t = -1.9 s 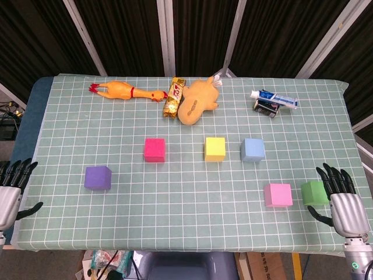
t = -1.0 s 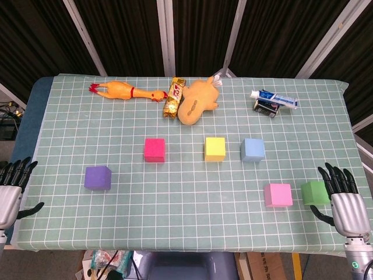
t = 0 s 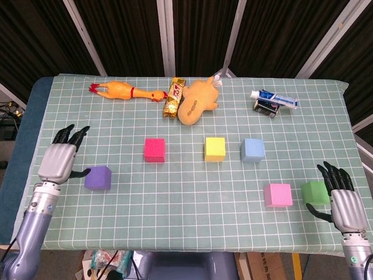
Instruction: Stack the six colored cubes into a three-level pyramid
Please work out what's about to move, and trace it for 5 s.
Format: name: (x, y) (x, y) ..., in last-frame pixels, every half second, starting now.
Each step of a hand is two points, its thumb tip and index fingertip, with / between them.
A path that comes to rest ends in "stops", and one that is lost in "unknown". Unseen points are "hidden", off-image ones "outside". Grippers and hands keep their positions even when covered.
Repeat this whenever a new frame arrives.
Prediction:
red cube: (154, 150) (154, 150) (154, 150) (154, 150) (154, 150) (155, 151) (173, 149) (182, 149) (190, 149) (193, 149) (195, 149)
left robot hand: (90, 170)/(89, 127) (126, 161)/(129, 120) (146, 156)/(151, 118) (152, 159)/(159, 122) (154, 160)/(163, 124) (155, 160)/(163, 125) (173, 158)/(180, 121) (183, 158)/(190, 122) (191, 158)/(197, 122) (194, 159)/(201, 123) (195, 158)/(202, 122)

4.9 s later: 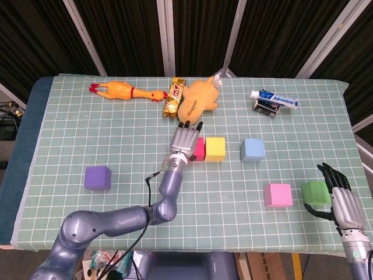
left robot hand: (195, 158)/(202, 122) (197, 157)/(203, 121) (198, 157)/(205, 122) (198, 158)/(205, 123) (199, 159)/(205, 123) (199, 160)/(206, 126) (199, 161)/(206, 127) (194, 161)/(201, 126) (183, 160)/(189, 122) (154, 159)/(158, 117) (91, 174)/(83, 131)
right robot hand: (304, 204)/(318, 165) (305, 204)/(318, 166) (305, 204)/(319, 166) (305, 204)/(319, 166) (306, 204)/(319, 166) (306, 204)/(320, 166) (306, 204)/(320, 166) (306, 204)/(320, 166) (305, 205)/(319, 166) (305, 206)/(317, 167) (300, 202)/(310, 163)

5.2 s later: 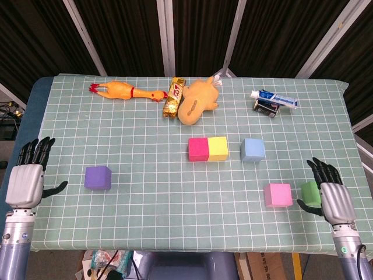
light blue cube: (253, 150) (253, 150) (253, 150) (253, 150) (253, 150) (248, 147) (242, 145) (239, 145) (237, 147) stops
left robot hand: (67, 182)/(55, 139) (66, 180)/(51, 135) (64, 178)/(47, 134) stops
right robot hand: (297, 201)/(307, 160) (267, 178)/(262, 139) (251, 167)/(241, 132) (253, 164)/(244, 131) (254, 161)/(247, 130) (249, 156)/(242, 126) (245, 154)/(235, 125) (241, 154)/(230, 126) (240, 156)/(228, 129) (237, 156)/(226, 129) (236, 157)/(224, 129)

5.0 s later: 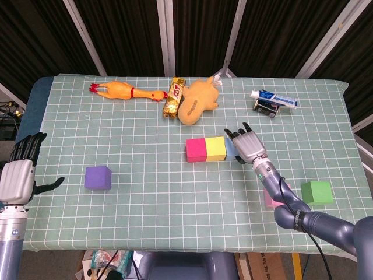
right robot hand: (236, 157)/(224, 129) (236, 156)/(225, 128) (235, 156)/(223, 129) (234, 157)/(223, 130) (235, 157)/(224, 131) (243, 160)/(236, 132) (250, 163)/(245, 135) (255, 165)/(249, 138) (256, 166)/(250, 138) (258, 167)/(251, 140) (255, 169)/(248, 143)

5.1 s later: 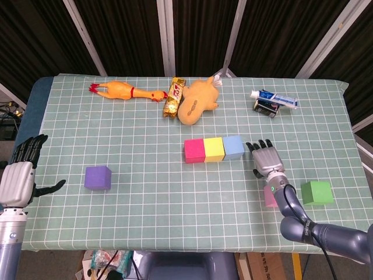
light blue cube: (233, 148) (233, 148) (231, 149) (228, 150) stops
right robot hand: (254, 170)/(247, 143) (249, 171)/(242, 144) (248, 173)/(241, 146) (246, 175)/(239, 148) (245, 176)/(237, 149) (247, 175)/(238, 148) (254, 167)/(247, 138) (269, 170)/(263, 137) (283, 192)/(274, 158) (278, 213)/(267, 177) (280, 213)/(269, 178)

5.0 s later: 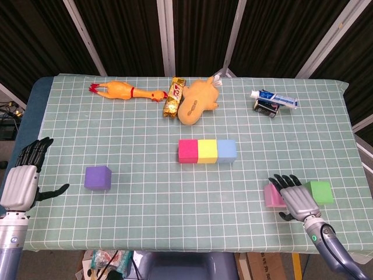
pink cube: (278, 195) (278, 196) (277, 196) (272, 192) (256, 163) (231, 146) (218, 144) (218, 142) (214, 142) (216, 141) (220, 142)
right robot hand: (280, 213)/(269, 178) (280, 211)/(270, 177) (276, 209)/(267, 175) (270, 203)/(262, 168) (256, 176)/(247, 138) (230, 159)/(218, 122) (215, 156)/(205, 121) (213, 154)/(207, 118) (209, 154)/(202, 119) (212, 153)/(204, 118) (215, 153)/(206, 119)

